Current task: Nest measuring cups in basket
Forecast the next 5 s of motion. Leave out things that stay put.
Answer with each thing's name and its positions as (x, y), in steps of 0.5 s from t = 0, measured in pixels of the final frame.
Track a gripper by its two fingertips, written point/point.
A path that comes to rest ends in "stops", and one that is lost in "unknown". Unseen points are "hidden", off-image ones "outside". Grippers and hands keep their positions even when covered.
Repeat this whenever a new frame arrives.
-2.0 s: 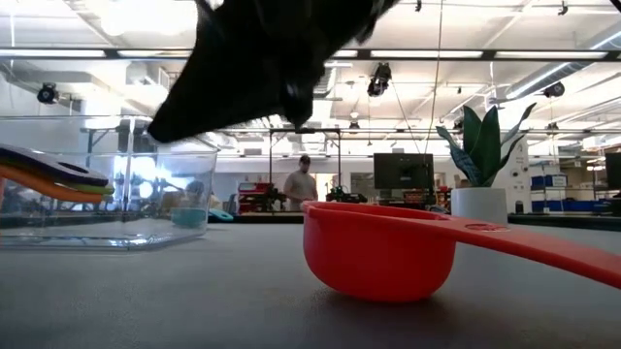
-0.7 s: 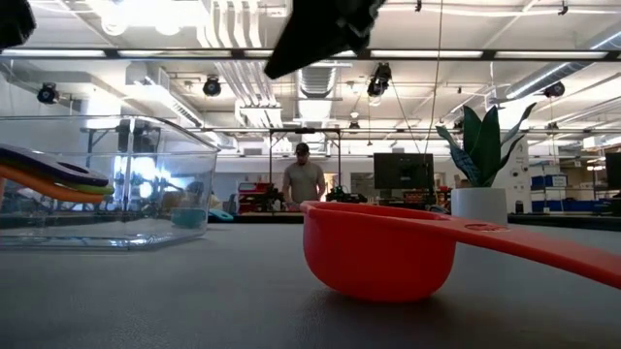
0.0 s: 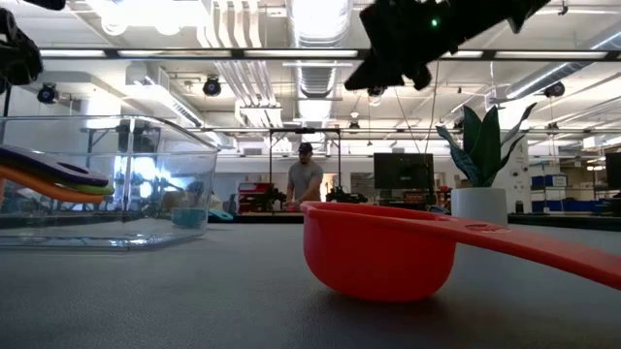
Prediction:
yellow measuring cup: hidden hidden hidden (338, 212) hidden hidden (312, 176) (224, 85) (74, 53) (47, 83) (51, 133)
robot's right gripper: (342, 81)/(342, 81) (361, 112)/(361, 112) (357, 154)/(365, 156) (341, 200)/(360, 195) (339, 205)/(362, 201) (344, 210)/(356, 207) (331, 179)/(341, 179) (261, 73)/(272, 84) (121, 45)/(142, 68) (12, 65)/(58, 96) (3, 75)/(61, 111)

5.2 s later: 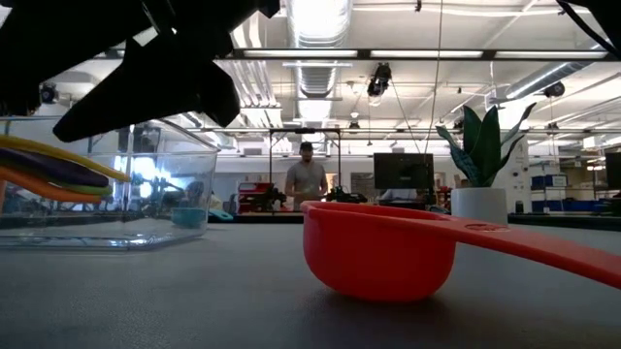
robot's right gripper: (0, 79)/(67, 119) (126, 40)/(159, 57) (206, 112)/(223, 114) (227, 153)/(241, 158) (223, 188)/(239, 191) (209, 186)/(232, 191) (205, 187)/(228, 192) (210, 196)/(232, 199) (205, 181)/(228, 186) (210, 208)/(232, 209) (215, 217)/(237, 215)

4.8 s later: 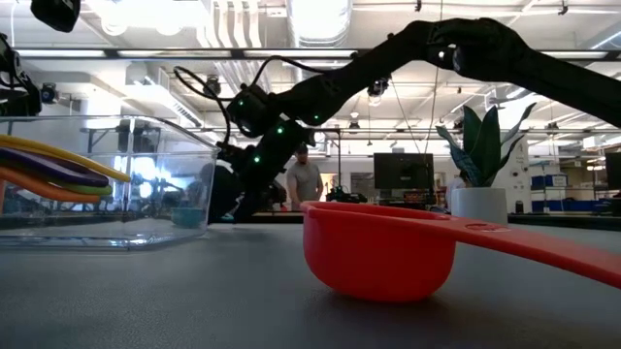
teal measuring cup: (195, 217) (195, 217) (194, 216) (201, 182) (181, 134) (127, 67) (42, 8) (35, 46) (47, 126) (50, 143) (50, 142)
robot's right gripper: (213, 217)/(236, 215) (220, 218)/(232, 216) (223, 219)/(231, 217) (231, 188)/(239, 187) (228, 152)/(236, 153) (187, 90)/(199, 96) outside (72, 62)/(106, 86) (47, 49)/(97, 85) (74, 53)/(125, 88) (335, 47)/(359, 82)

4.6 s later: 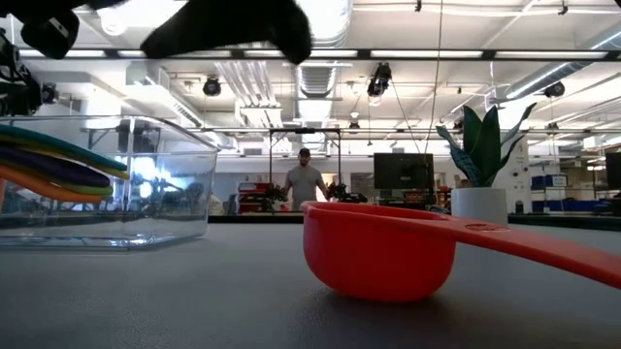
red measuring cup: (412, 249) (412, 249) (412, 249) (412, 249) (412, 249) (412, 249) (412, 249) (412, 249) (411, 249) (383, 231) (271, 151)
robot's left gripper: outside outside (89, 0)/(89, 0) outside outside outside outside outside stops
robot's right gripper: (94, 7)/(143, 51) (363, 9)/(388, 62) (416, 5)/(444, 71) (440, 20)/(465, 84) (486, 98)/(501, 138) (460, 24)/(473, 107) outside/(515, 133) (509, 30)/(523, 108) (518, 215)/(528, 221) (545, 293)/(537, 262) (425, 170)/(426, 170)

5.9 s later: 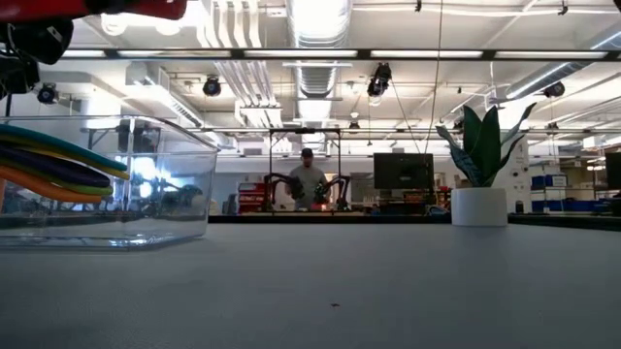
yellow measuring cup: (53, 155) (53, 155) (53, 155) (53, 155) (53, 155) (44, 157) (32, 160) (20, 163) stops
teal measuring cup: (50, 142) (50, 142) (50, 142) (50, 142) (50, 142) (40, 144) (27, 145) (14, 146) stops
red measuring cup: (68, 6) (49, 56) (50, 72) (53, 97) (48, 100) (47, 112) (47, 127) (47, 142) stops
orange measuring cup: (39, 188) (39, 188) (39, 188) (39, 188) (39, 188) (31, 194) (21, 202) (12, 210) stops
robot's left gripper: (96, 2)/(96, 2) (95, 1)/(95, 1) (95, 1)/(95, 1) (95, 2)/(95, 2) (95, 2)/(95, 2) (95, 2)/(95, 2) (94, 4)/(94, 4) (93, 6)/(93, 6) (90, 23)/(90, 23) (89, 20)/(89, 20) (89, 17)/(89, 17)
robot's right gripper: outside (66, 45)/(66, 45) (70, 61)/(70, 61) (93, 87)/(93, 87) (74, 93)/(96, 88) (2, 99)/(65, 104) outside outside outside outside outside

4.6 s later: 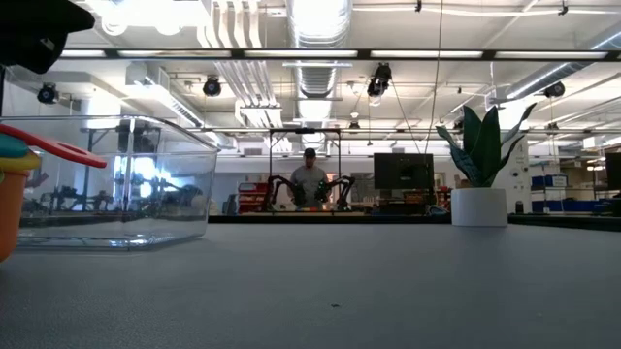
blue measuring cup: hidden hidden hidden hidden hidden hidden hidden hidden hidden (408, 42) (155, 1)
robot's right gripper: outside outside outside outside outside outside outside outside outside (430, 26)/(441, 58) outside

